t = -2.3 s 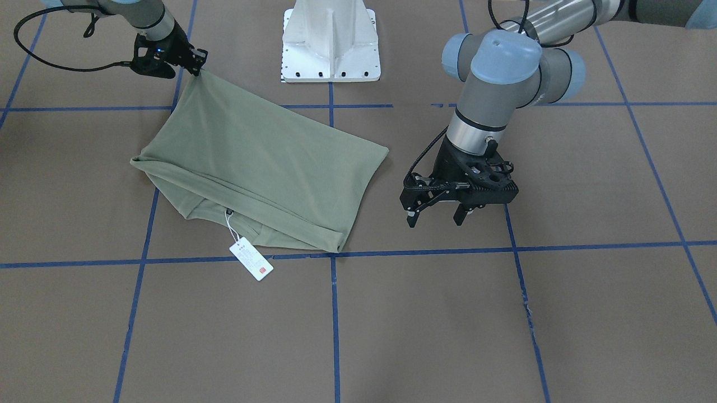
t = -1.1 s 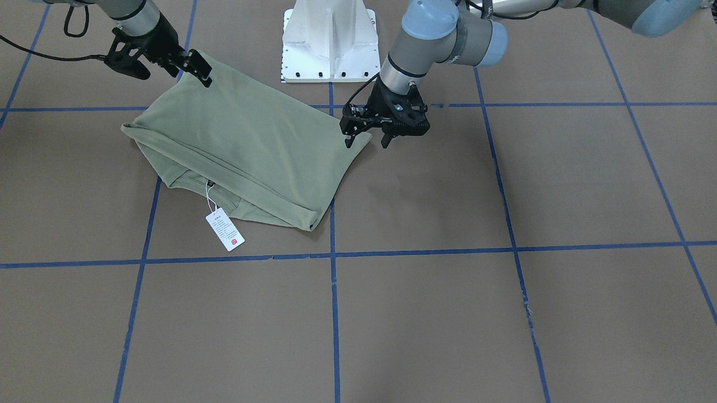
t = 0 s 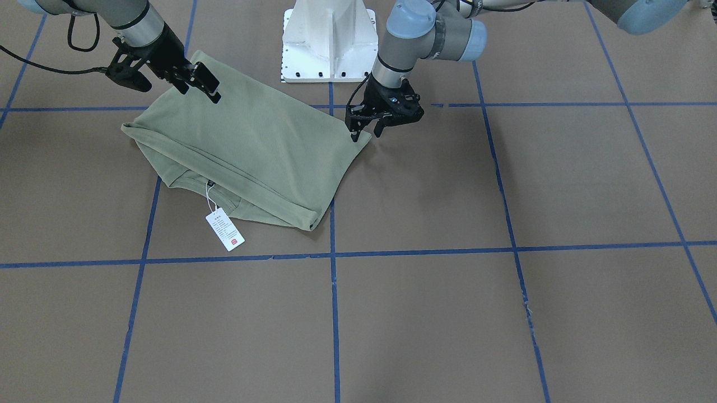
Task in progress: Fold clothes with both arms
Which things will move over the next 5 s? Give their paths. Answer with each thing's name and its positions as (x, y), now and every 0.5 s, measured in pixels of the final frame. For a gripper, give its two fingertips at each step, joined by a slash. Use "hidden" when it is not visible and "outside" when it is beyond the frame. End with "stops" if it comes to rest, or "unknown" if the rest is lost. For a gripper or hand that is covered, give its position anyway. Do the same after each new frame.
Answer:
olive green shirt with white tag: (247, 149) (247, 149) (247, 151) (278, 177) (321, 213) (335, 230) (337, 238) stops
robot's left gripper: (377, 135)/(353, 139) (372, 141)/(357, 144) (367, 145)/(366, 145) (400, 189)/(399, 189) (432, 280)/(431, 280) (411, 338)/(409, 338) (415, 350)/(394, 352) (456, 339)/(410, 337) (493, 271)/(448, 263) (491, 239)/(445, 230) (485, 235)/(439, 226)
robot's right gripper: (218, 101)/(188, 93) (216, 103)/(187, 95) (216, 104)/(187, 95) (216, 106)/(187, 97) (222, 111)/(193, 103) (234, 119)/(204, 111) (232, 128)/(201, 121) (262, 152)/(224, 147) (288, 158)/(248, 160) (303, 153)/(266, 159) (300, 152)/(264, 157)

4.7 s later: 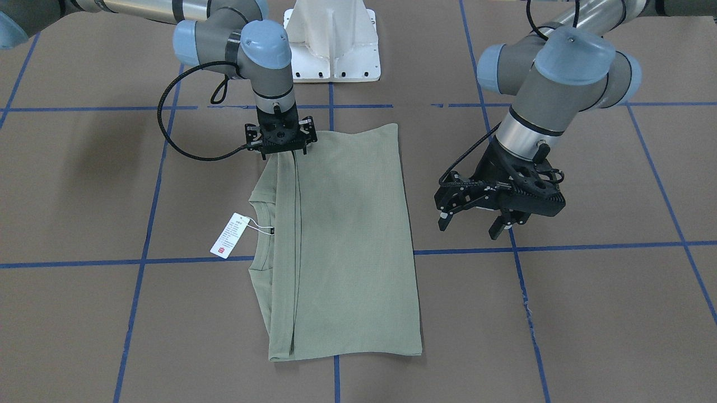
robot's left gripper: (489, 237)/(442, 228) (484, 234)/(438, 225) (482, 234)/(436, 225) (478, 233)/(432, 223) (477, 232)/(431, 223) (477, 233)/(431, 224) (478, 234)/(432, 224) (478, 234)/(432, 224) (474, 233)/(429, 223) (471, 231)/(426, 221) (466, 228)/(421, 218)
robot's right gripper: (303, 153)/(266, 158) (298, 152)/(261, 157) (291, 152)/(256, 157) (266, 152)/(229, 155) (248, 149)/(210, 151) (273, 178)/(232, 181) (300, 207)/(260, 209) (300, 213)/(260, 215) (292, 214)/(253, 216) (277, 216)/(237, 216) (238, 207)/(196, 209)

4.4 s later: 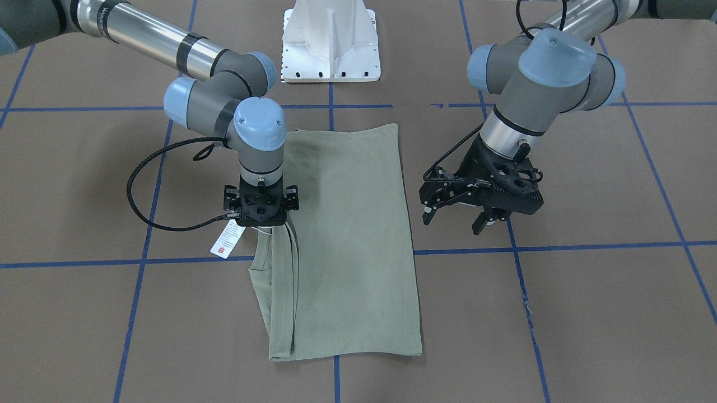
robot's left gripper: (472, 232)/(427, 222) (466, 228)/(421, 218) (466, 228)/(421, 218) (464, 229)/(420, 218) (464, 228)/(419, 217) (463, 228)/(418, 216) (462, 227)/(417, 215) (426, 192)/(386, 185) (399, 144)/(367, 146) (406, 137)/(376, 144) (402, 130)/(373, 137)
robot's right gripper: (282, 216)/(242, 216) (240, 208)/(199, 210) (251, 217)/(208, 219) (273, 258)/(230, 260) (272, 279)/(229, 282) (256, 291)/(212, 293) (256, 294)/(210, 296) (256, 240)/(210, 242) (262, 162)/(220, 162) (267, 143)/(227, 143) (268, 142)/(227, 141)

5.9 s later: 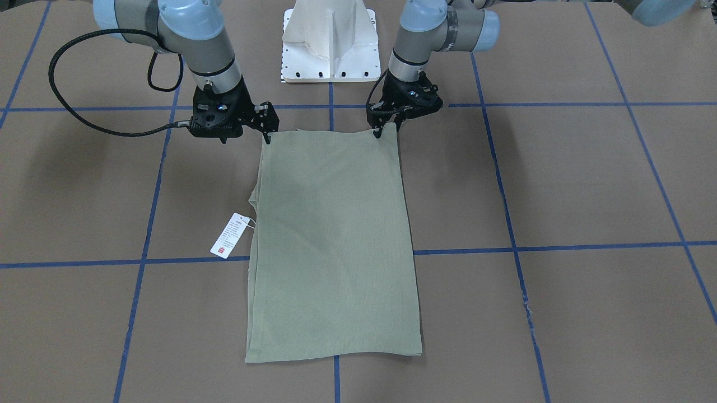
olive green shirt with white tag: (334, 245) (334, 245) (334, 245) (334, 243) (335, 239) (335, 237) (336, 236) (336, 235) (336, 230) (337, 221) (338, 210)
robot's left gripper: (394, 131)/(376, 136) (392, 134)/(381, 137) (386, 132)/(385, 132) (380, 123)/(379, 123) (377, 119)/(376, 119) (375, 117)/(373, 117) (372, 116)/(371, 116) (371, 115)/(370, 116) (371, 115)/(370, 116) (371, 114)/(369, 114) (370, 83)/(369, 83)
robot's right gripper: (267, 142)/(227, 141) (268, 142)/(228, 141) (272, 139)/(232, 138) (291, 124)/(254, 119) (299, 121)/(268, 110) (291, 134)/(261, 120) (285, 143)/(256, 129) (284, 144)/(261, 132) (278, 141)/(271, 138) (283, 136)/(280, 134) (288, 109)/(285, 107)

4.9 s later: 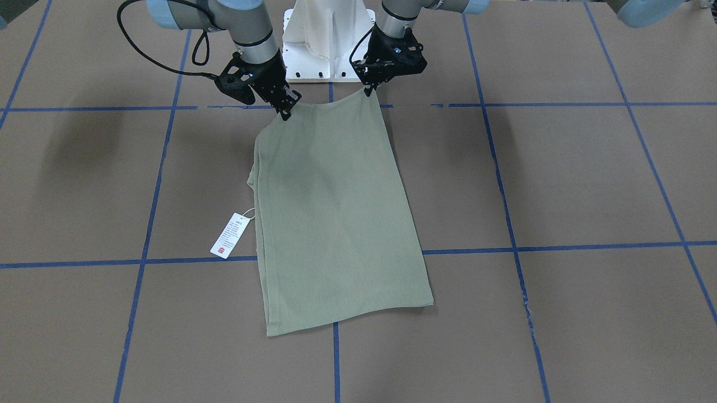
olive green shirt with white tag: (337, 215) (339, 198) (340, 193) (342, 216) (343, 228) (343, 231) stops
robot's left gripper: (369, 95)/(367, 95) (374, 64)/(373, 64) (381, 91)/(380, 91) (391, 145)/(390, 145) (396, 182)/(395, 182) (427, 244)/(411, 249) (469, 257)/(428, 269) (515, 252)/(469, 255) (532, 247)/(487, 249) stops
robot's right gripper: (287, 119)/(284, 118) (289, 86)/(287, 85) (284, 115)/(281, 114) (282, 171)/(279, 169) (285, 228)/(282, 227) (296, 262)/(284, 254) (308, 263)/(277, 242) (337, 226)/(302, 209) (340, 227)/(301, 217) (328, 273)/(288, 265) (309, 309)/(265, 302)

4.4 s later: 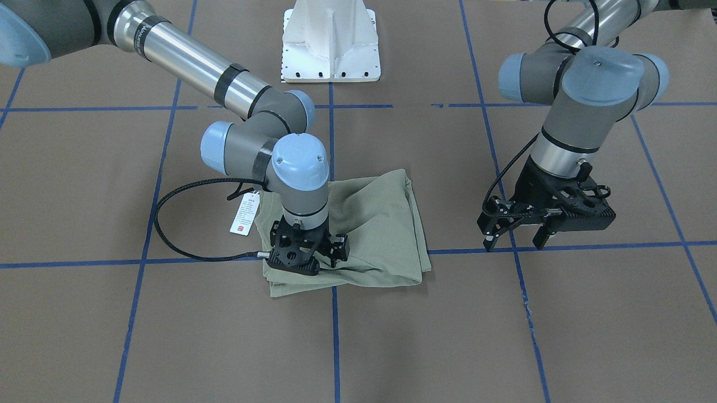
robot's left gripper: (534, 247)/(488, 248) (533, 246)/(487, 247) (560, 244)/(513, 241) (695, 228)/(638, 215) outside outside outside outside outside stops
robot's right gripper: (331, 264)/(291, 256) (311, 306)/(267, 299) (274, 317)/(226, 312) (109, 289)/(54, 292) outside outside outside outside outside outside outside

